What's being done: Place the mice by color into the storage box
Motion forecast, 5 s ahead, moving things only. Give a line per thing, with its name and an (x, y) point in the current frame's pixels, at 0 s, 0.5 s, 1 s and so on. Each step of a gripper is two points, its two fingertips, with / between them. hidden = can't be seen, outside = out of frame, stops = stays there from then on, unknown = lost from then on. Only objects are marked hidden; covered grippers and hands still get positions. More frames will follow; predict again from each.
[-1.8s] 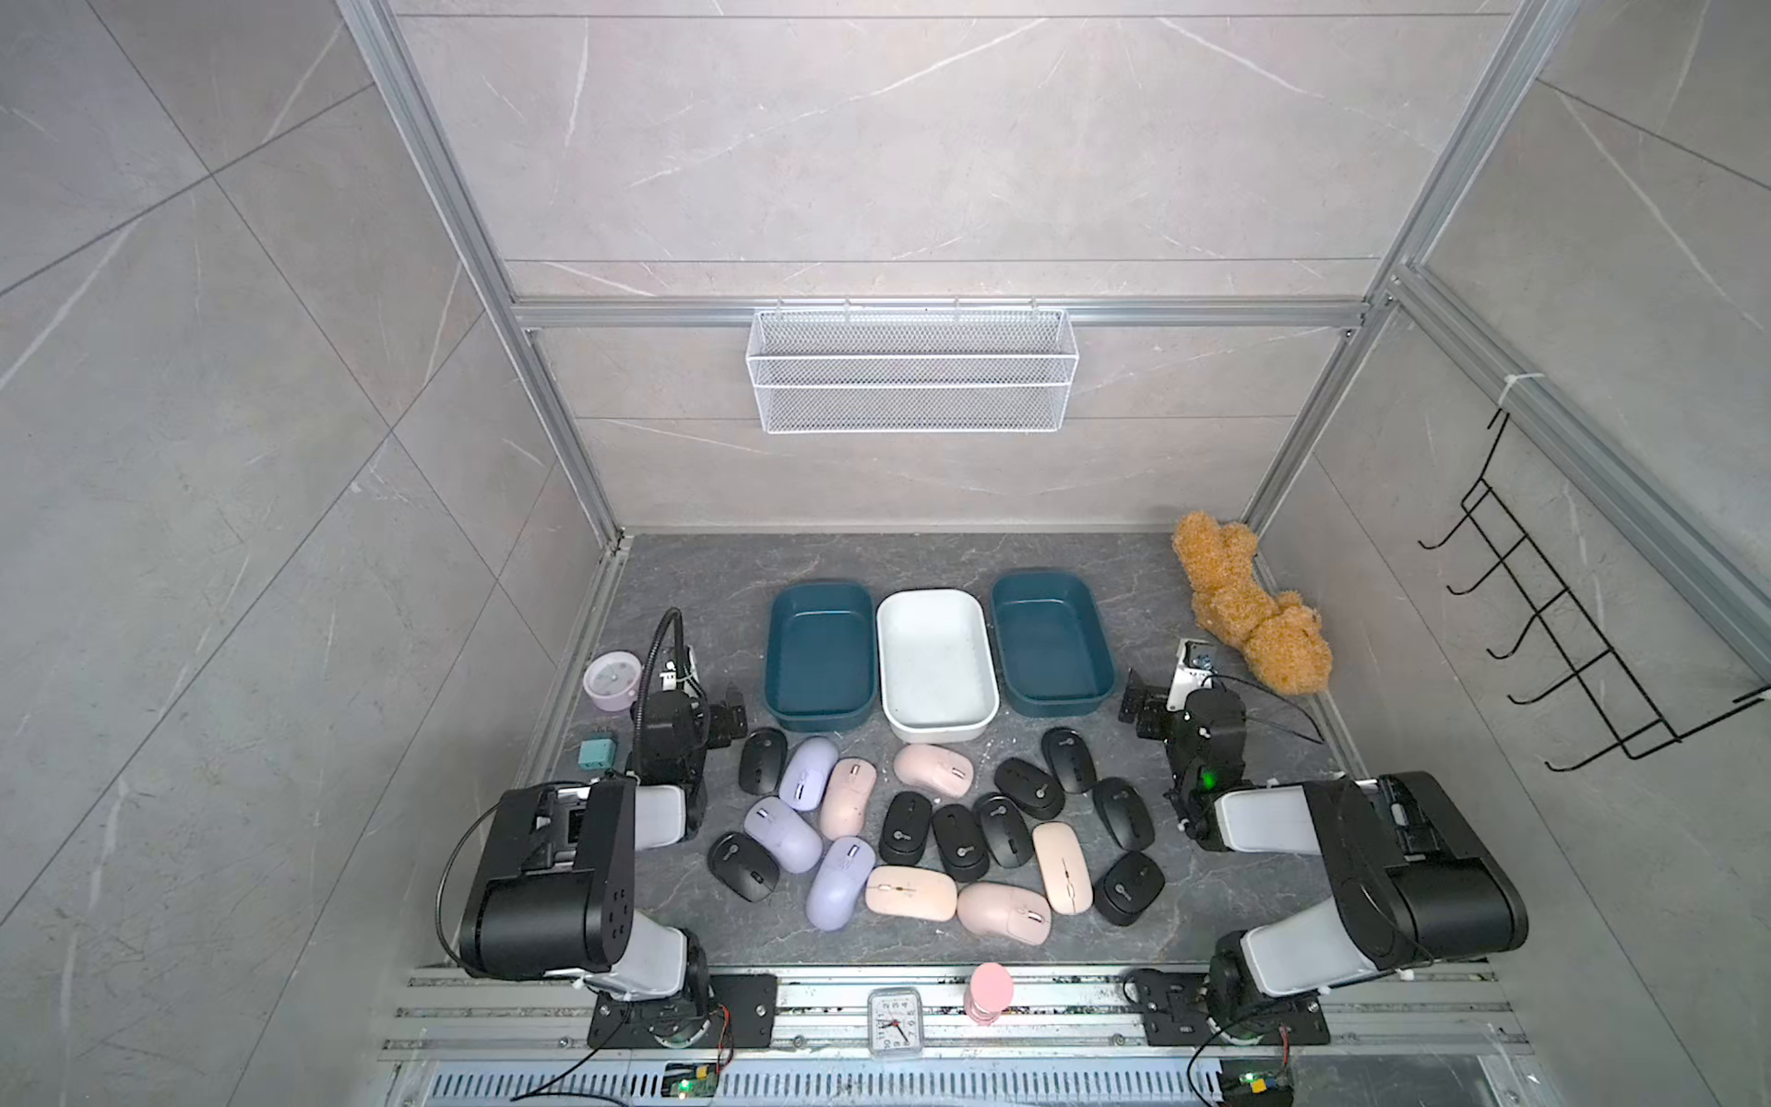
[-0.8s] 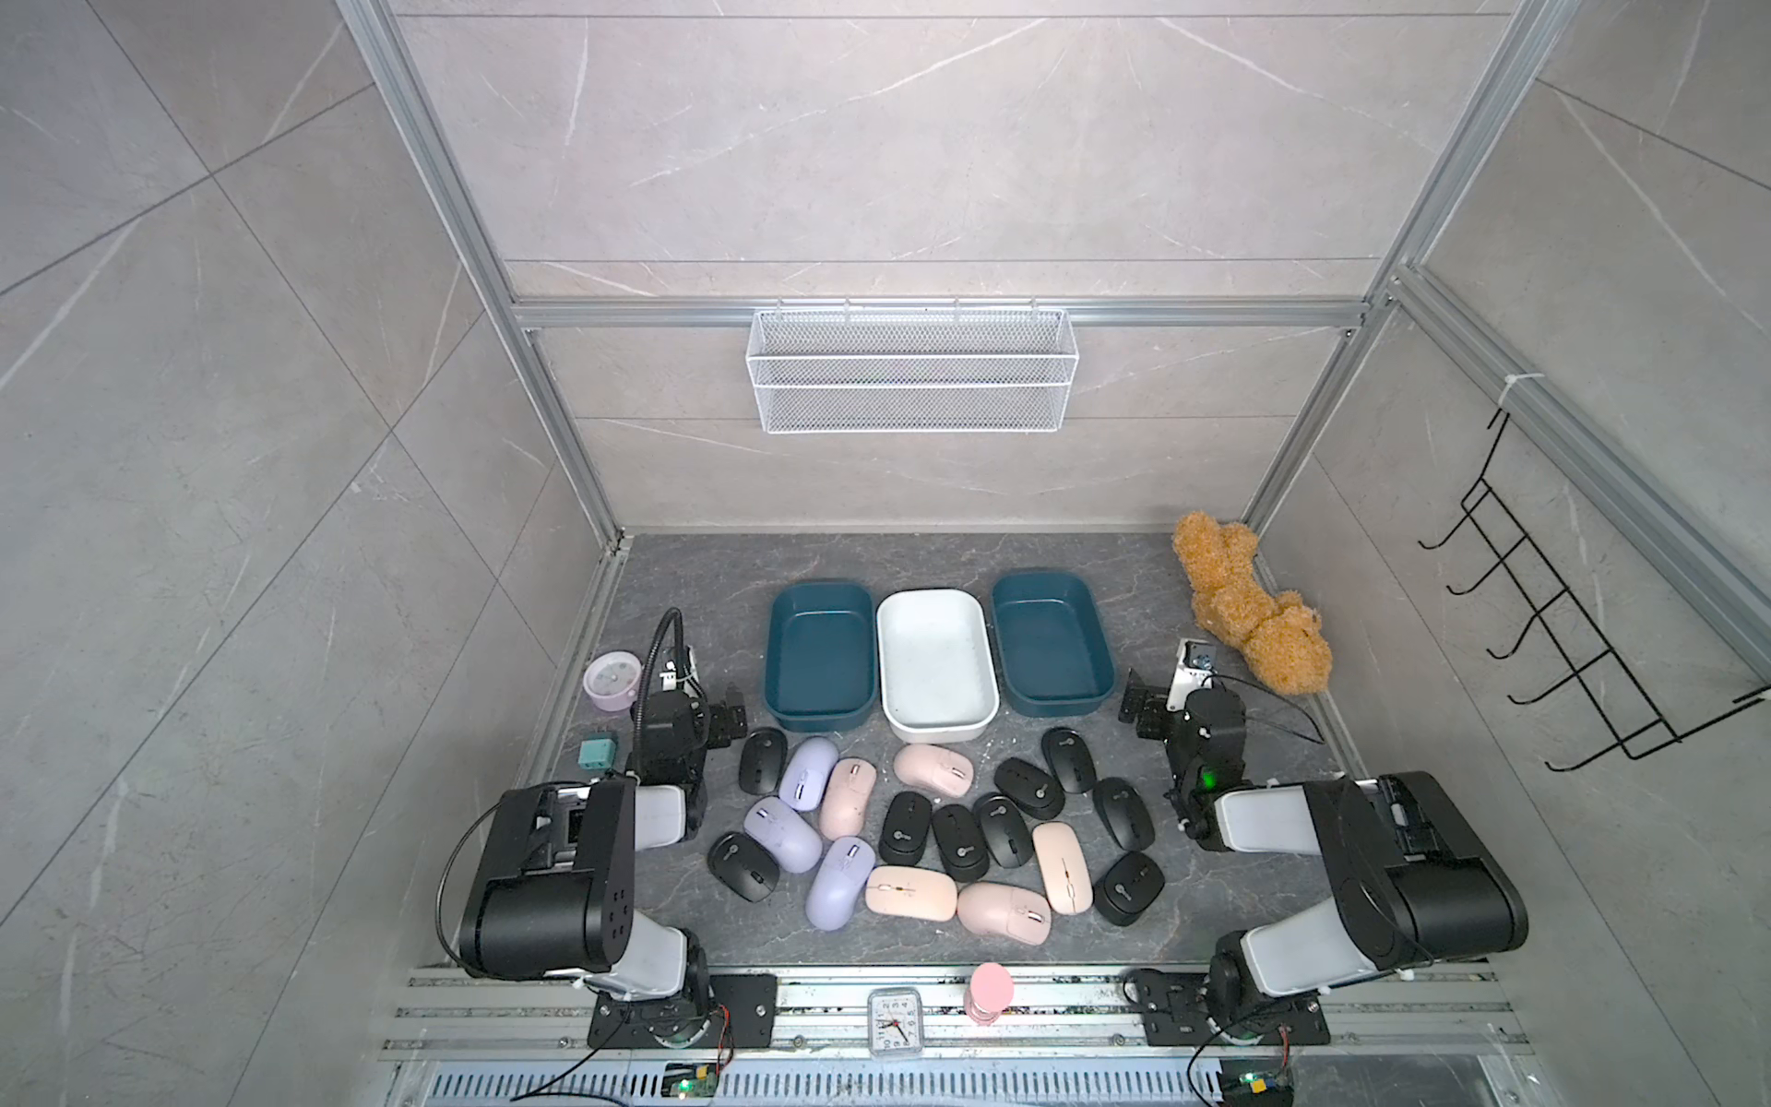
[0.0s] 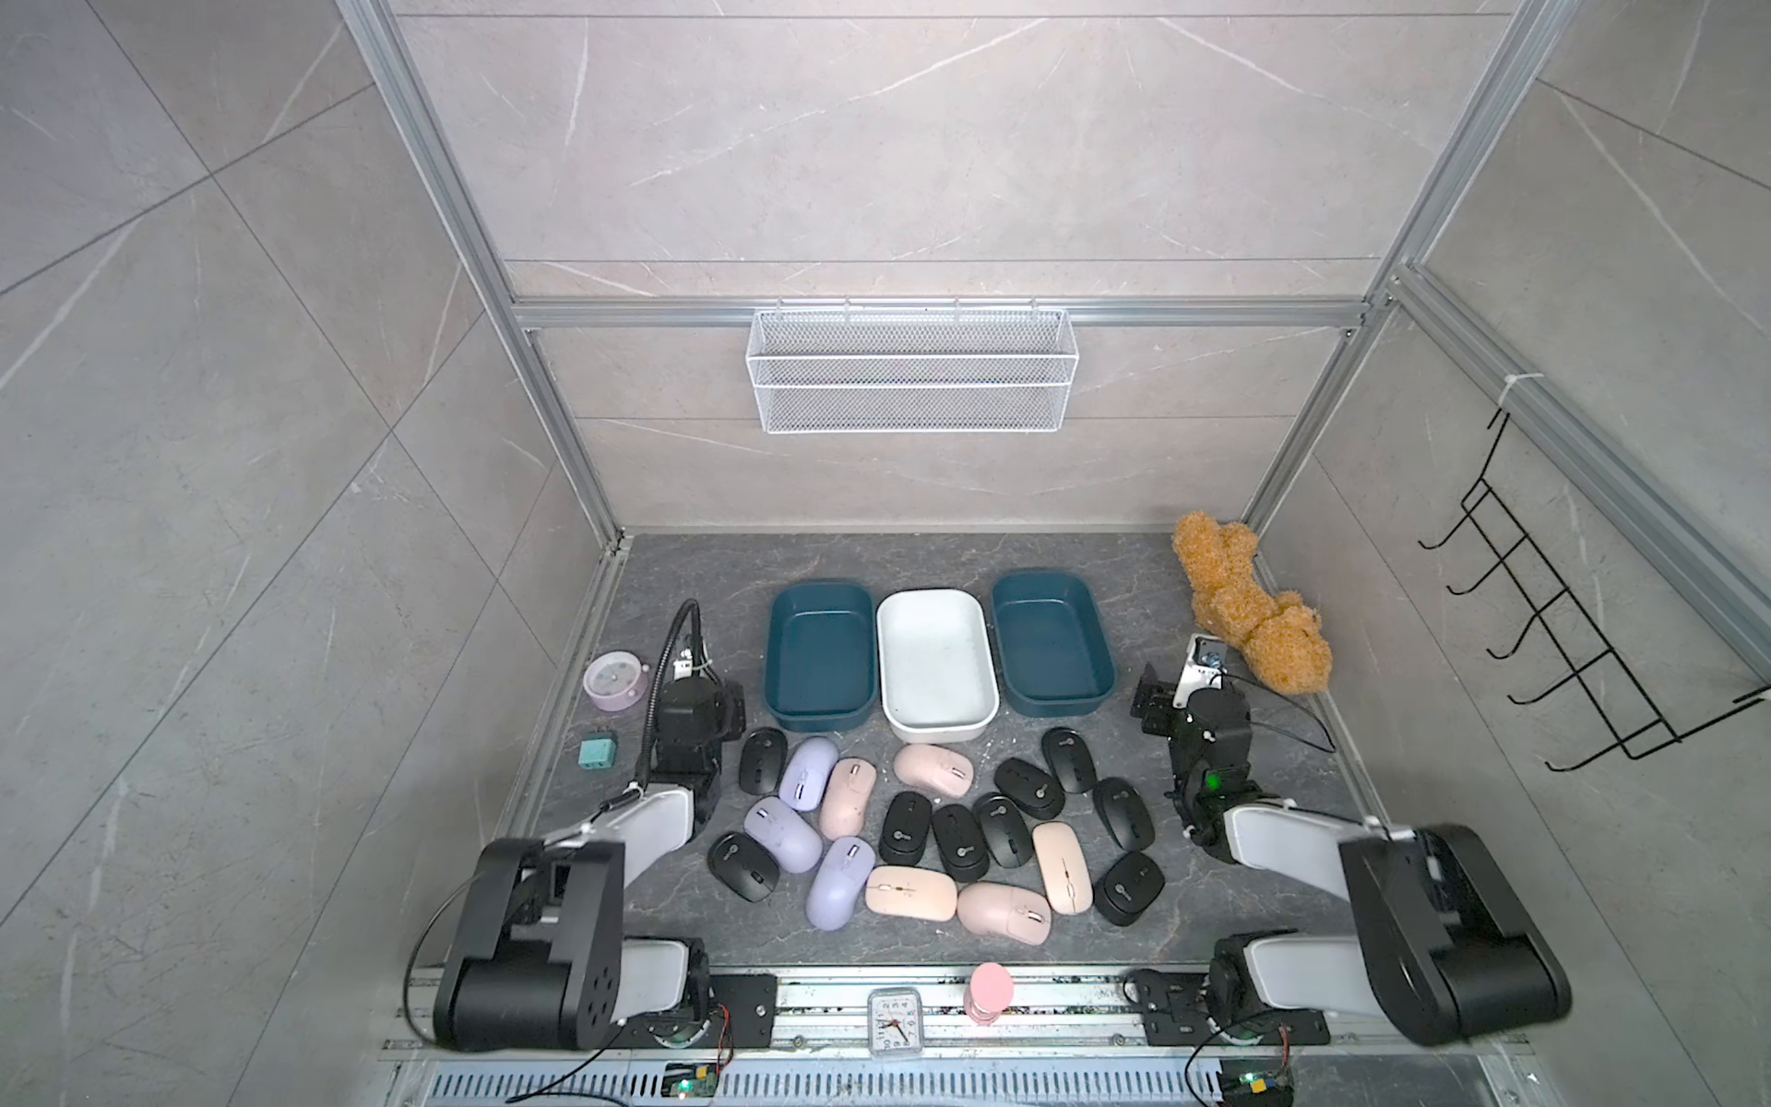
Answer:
black mouse: (1121, 811) (1121, 811) (1121, 811) (1121, 811) (1119, 813) (1115, 814) (1112, 815) (1110, 816) (1107, 814) (1105, 812) (1095, 780)
robot's left gripper: (677, 691)/(726, 684) (690, 625)/(744, 618) (728, 665)/(779, 667) (746, 679)/(796, 684) stops
robot's right gripper: (1148, 668)/(1208, 677) (1108, 648)/(1161, 655) (1087, 742)/(1139, 747) (1087, 793)/(1142, 802) (1085, 793)/(1143, 802) (1083, 804)/(1135, 809) (1079, 812)/(1131, 816) (1077, 823)/(1129, 828) (1077, 825)/(1127, 831) (1079, 822)/(1122, 829) (1083, 793)/(1127, 801)

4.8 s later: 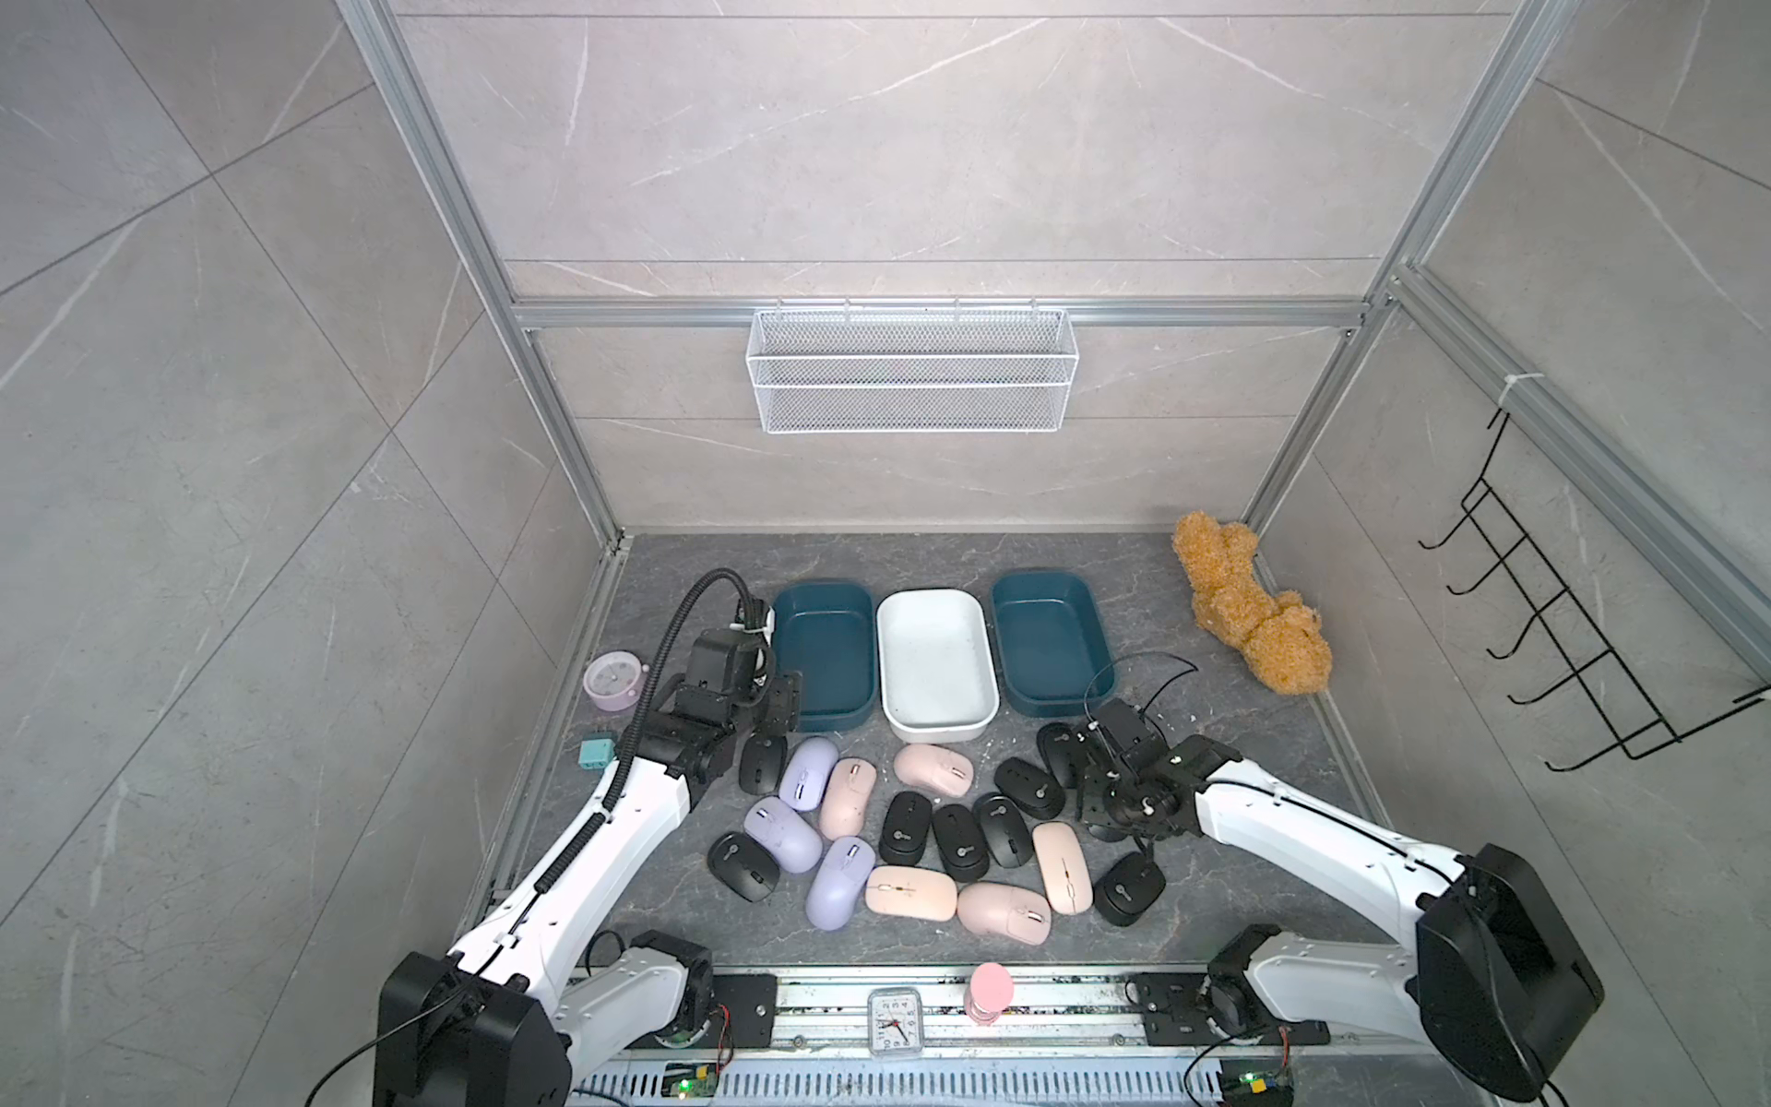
black mouse: (1104, 803) (1083, 747) (1063, 695) (1052, 658) (1051, 645) (1046, 648) (1041, 654) (1035, 664) stops
robot's left gripper: (746, 679)/(796, 684) (744, 671)/(793, 673) (755, 635)/(803, 637) (748, 633)/(797, 637) (744, 634)/(794, 638) (744, 635)/(794, 639) (742, 636)/(792, 640) (742, 636)/(792, 640) (742, 636)/(792, 640) (743, 637)/(792, 641) (800, 666)/(843, 673)
robot's right gripper: (1083, 806)/(1127, 814) (1074, 760)/(1117, 767) (1038, 697)/(1080, 697) (1033, 655)/(1072, 657) (1030, 644)/(1067, 648) (1027, 649)/(1064, 652) (1027, 657)/(1063, 661) (1019, 673)/(1055, 676) (1009, 676)/(1052, 680) (1021, 628)/(1065, 633) (1056, 732)/(1103, 733)

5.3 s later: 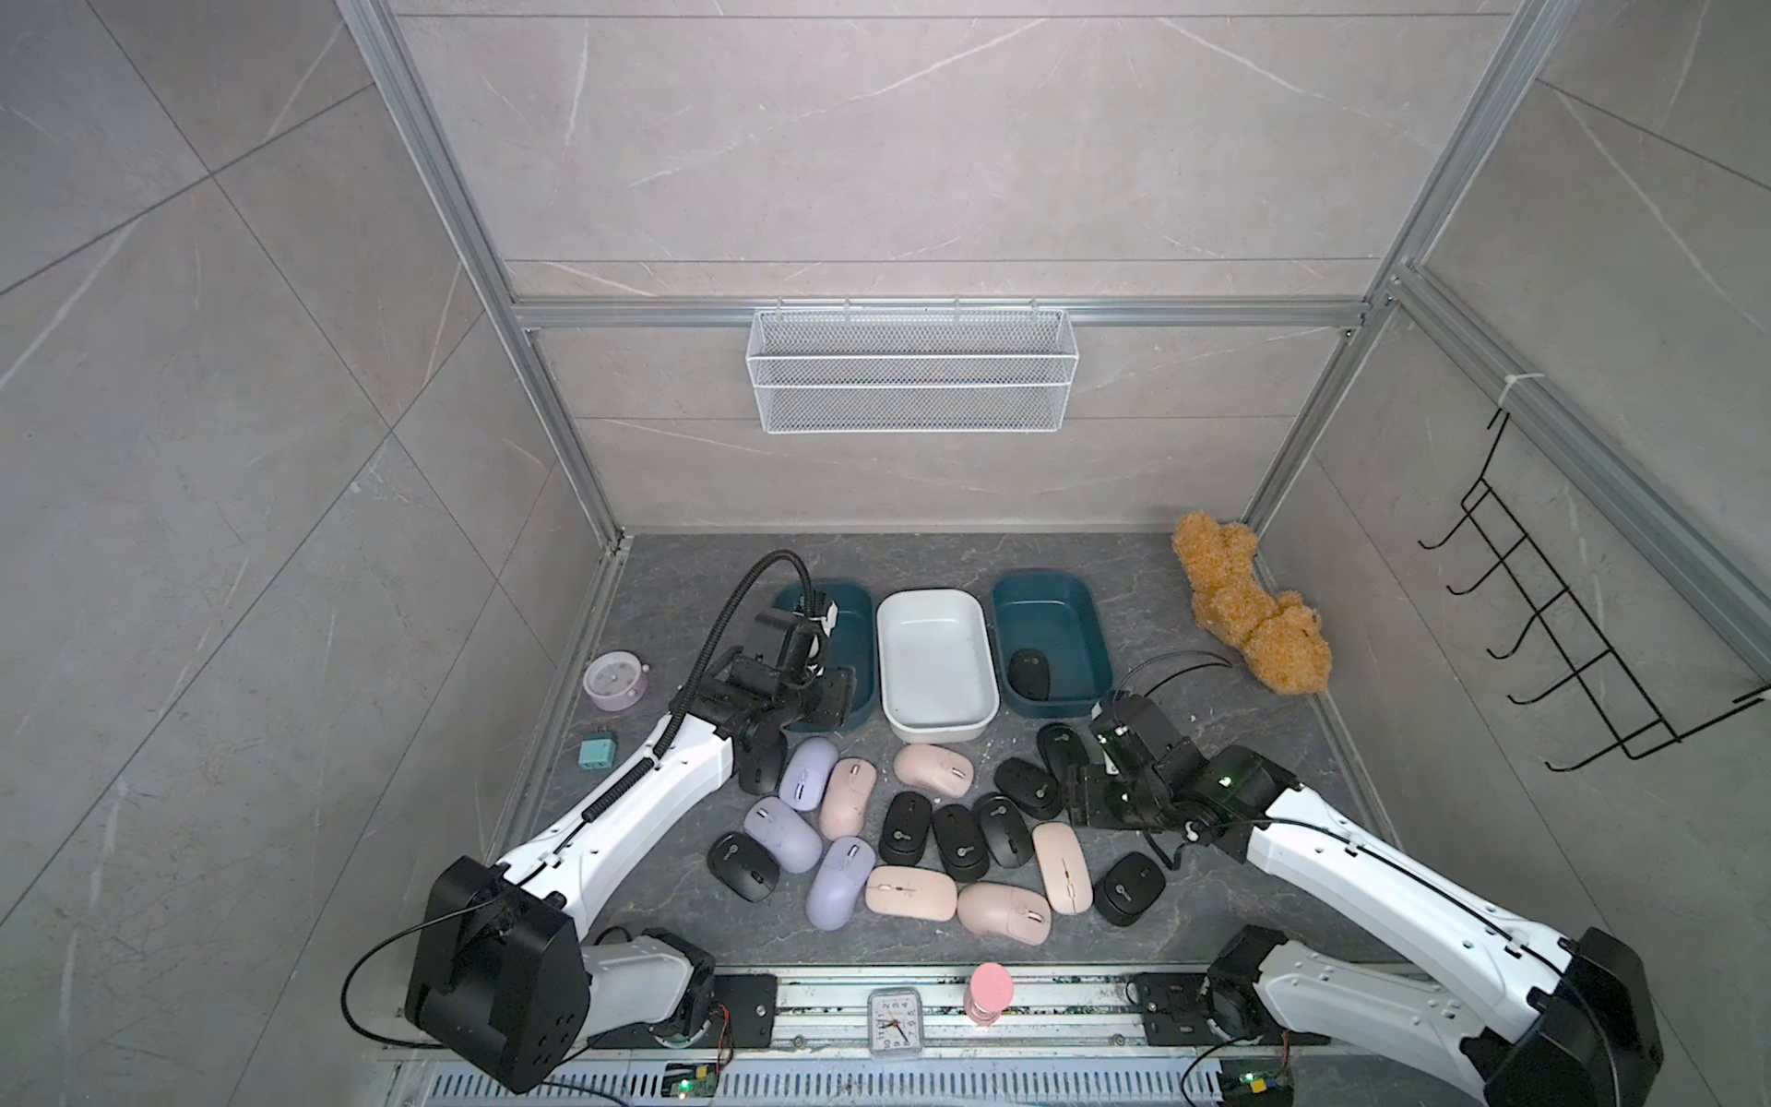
flat pink mouse: (1063, 866) (1063, 866) (1063, 866) (1064, 866) (1068, 866) (1063, 837) (1054, 805) (1023, 764) (977, 725) (963, 700) (944, 684)
robot's left gripper: (812, 679)/(855, 686) (825, 681)/(866, 690) (827, 682)/(868, 691) (824, 682)/(866, 692) (824, 682)/(865, 692) (823, 682)/(865, 692) (818, 678)/(860, 688) (812, 672)/(855, 683) (805, 658)/(849, 668) (811, 643)/(854, 653) (806, 632)/(851, 643)
robot's right gripper: (1063, 794)/(1112, 795) (1046, 854)/(1096, 852) (1041, 873)/(1092, 870) (1039, 876)/(1089, 873) (1050, 874)/(1093, 872) (1047, 842)/(1092, 842) (1034, 806)/(1079, 807) (1004, 766)/(1049, 764) (957, 731)/(1000, 726) (947, 703)/(988, 700) (928, 688)/(967, 685)

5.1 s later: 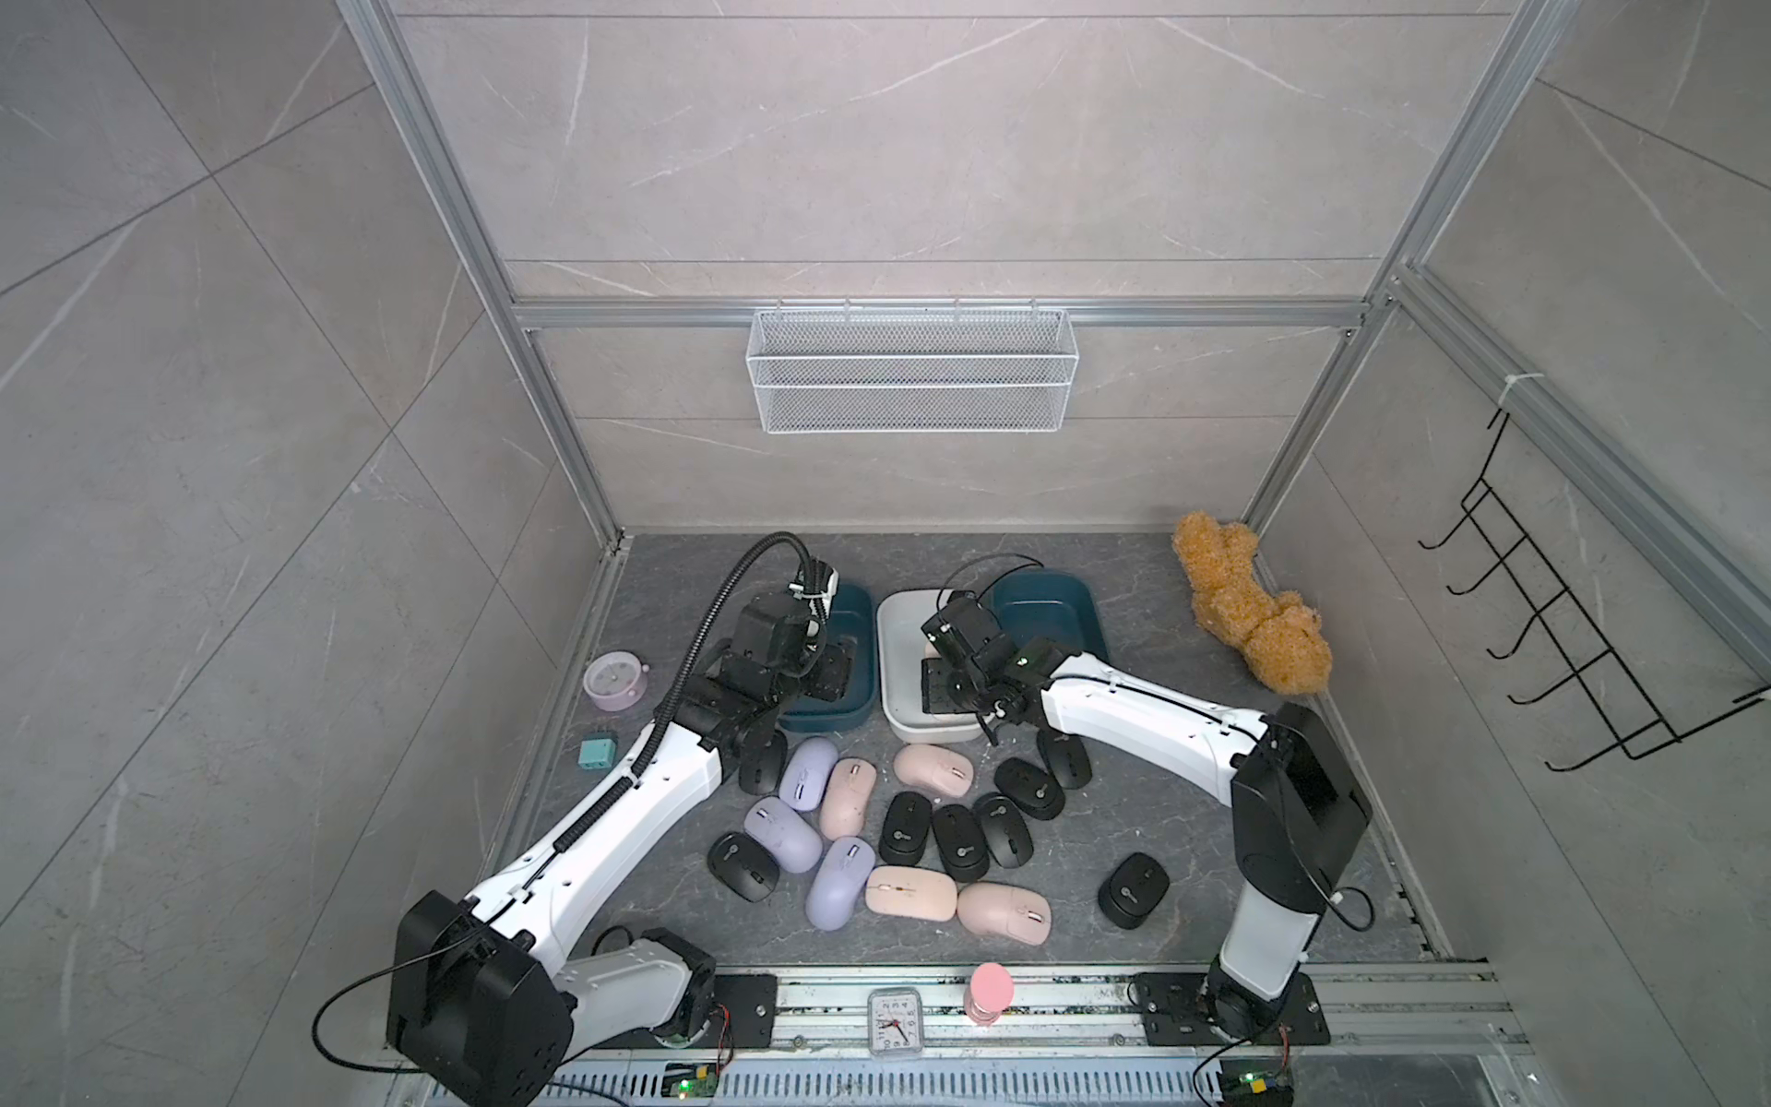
robot's left gripper: (809, 634)/(854, 645) (812, 637)/(856, 648) (811, 637)/(856, 648) (811, 636)/(856, 648) (811, 636)/(855, 648) (810, 636)/(855, 648) (810, 636)/(855, 647) (819, 651)/(862, 661) (825, 671)/(867, 680) stops
robot's right gripper: (926, 685)/(965, 683) (917, 673)/(955, 673) (907, 669)/(944, 669) (901, 676)/(937, 676) (897, 684)/(933, 684) (892, 683)/(933, 684) (905, 654)/(947, 656) (982, 707)/(1027, 706) (1004, 797)/(1049, 790) (989, 827)/(1033, 823) (977, 823)/(1022, 821)

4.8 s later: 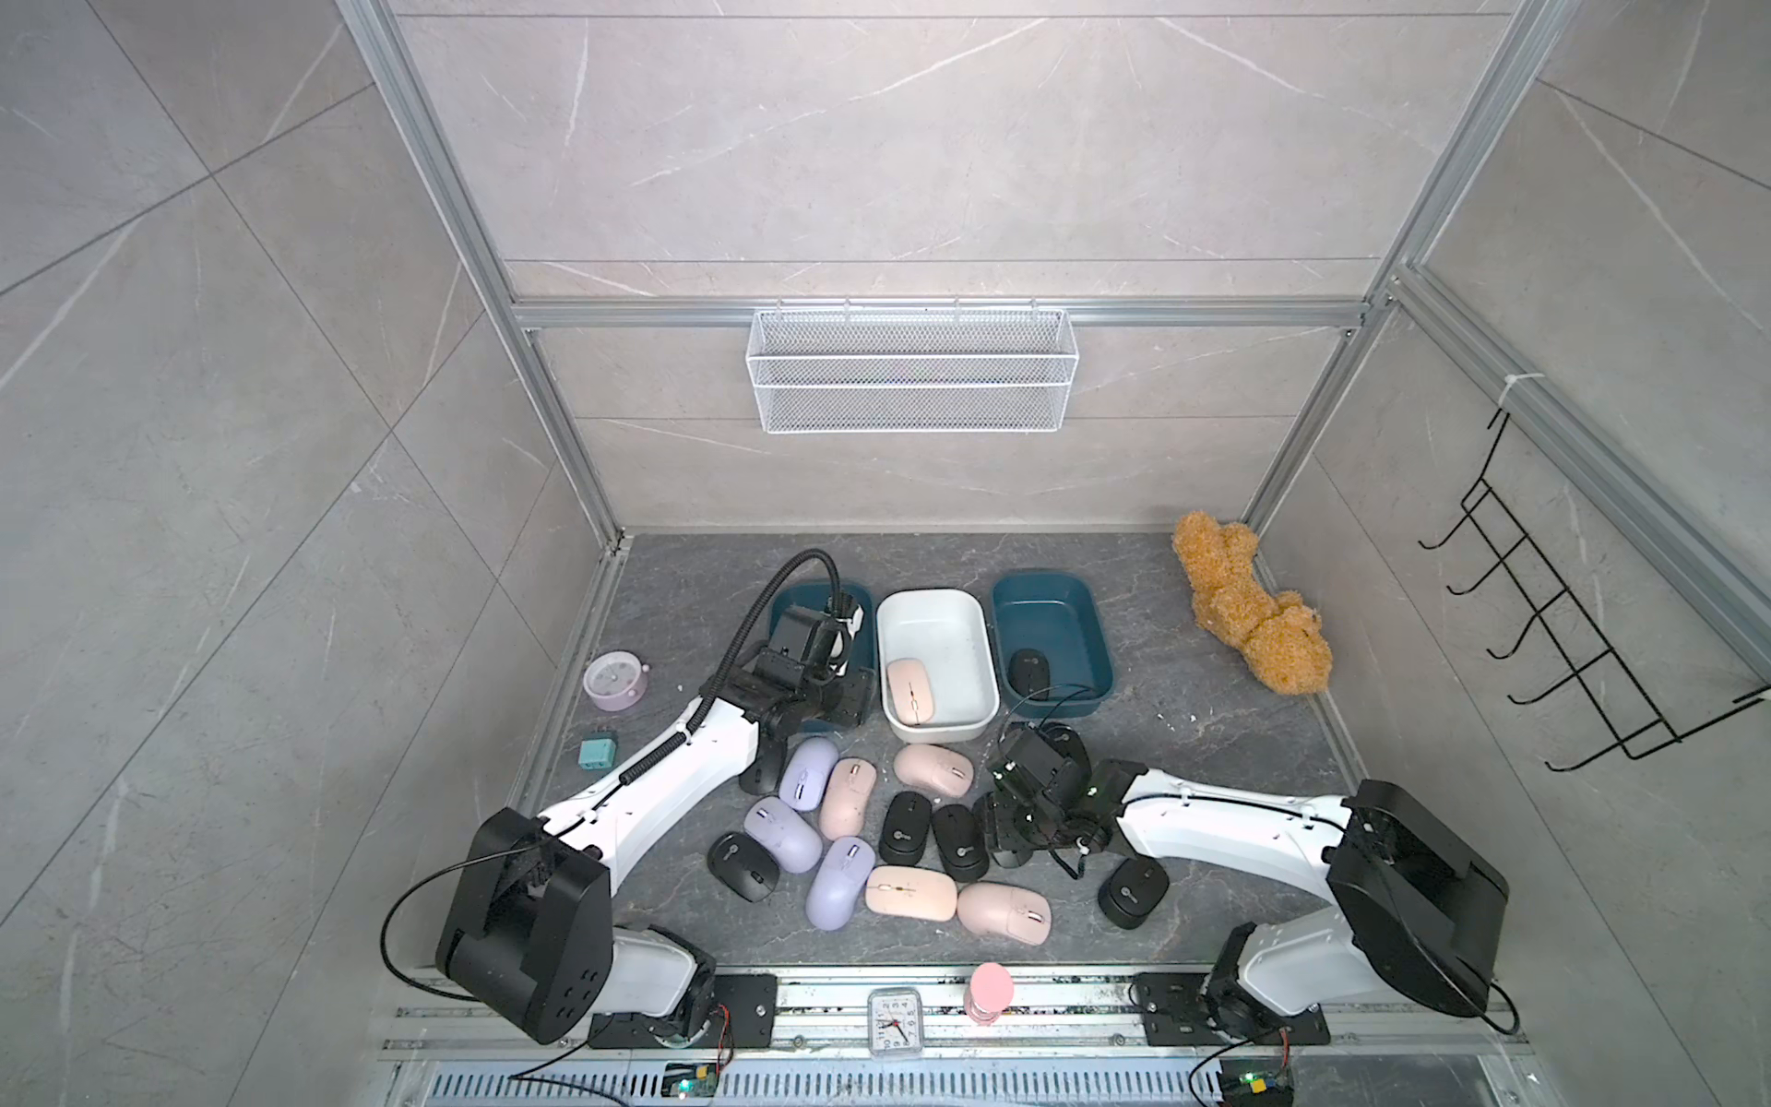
black mouse: (1002, 827) (1002, 827) (1005, 829) (1007, 830) (1007, 830) (1007, 810) (1014, 752) (1031, 695) (1053, 654) stops
robot's right gripper: (980, 826)/(1025, 824) (977, 819)/(1020, 818) (984, 825)/(1030, 822) (984, 827)/(1031, 824) (986, 826)/(1029, 823) (987, 806)/(1031, 804) (990, 749)/(1035, 745) (1021, 677)/(1066, 675) (1036, 649)/(1077, 649) (1051, 639)/(1090, 643) (1049, 645)/(1087, 647)

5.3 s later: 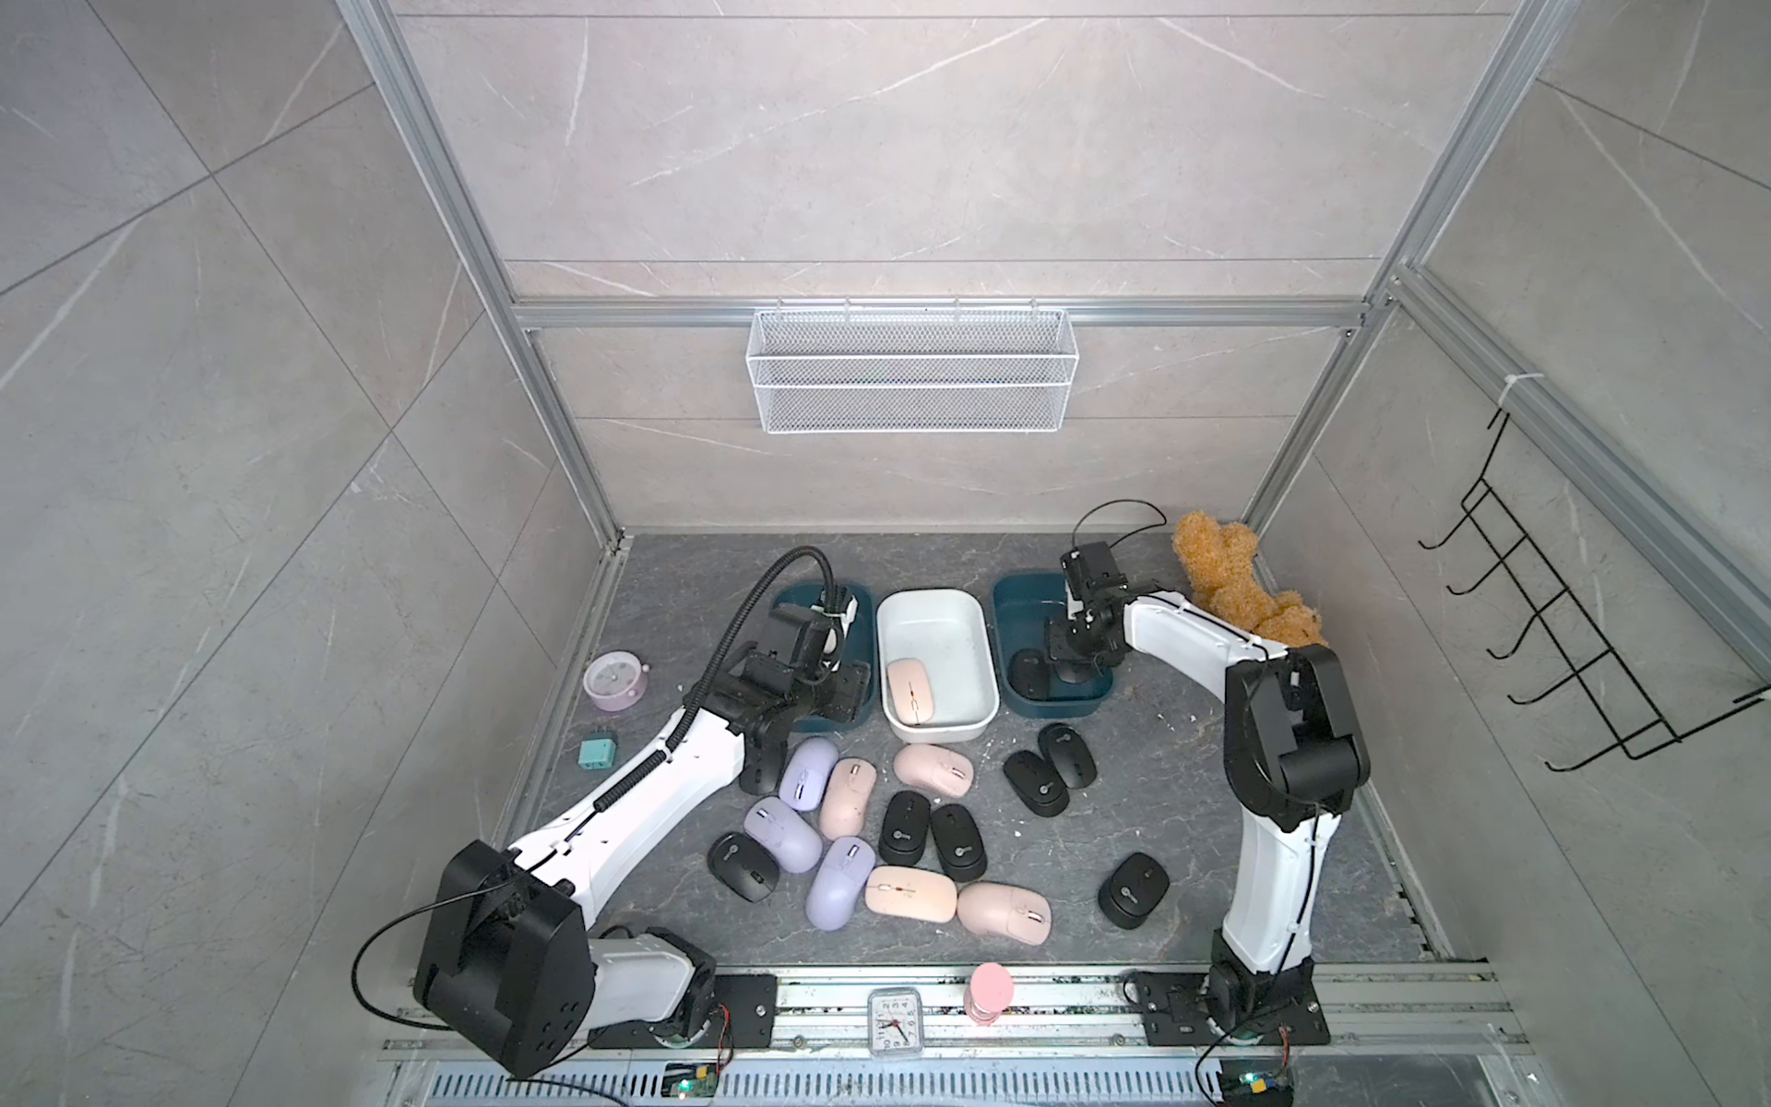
robot's left gripper: (826, 667)/(867, 679) (826, 667)/(867, 679) (826, 667)/(867, 679) (826, 667)/(867, 679) (809, 684)/(850, 685) (814, 843)/(855, 841) (809, 878)/(852, 879) (809, 884)/(854, 888) (815, 884)/(859, 890) stops

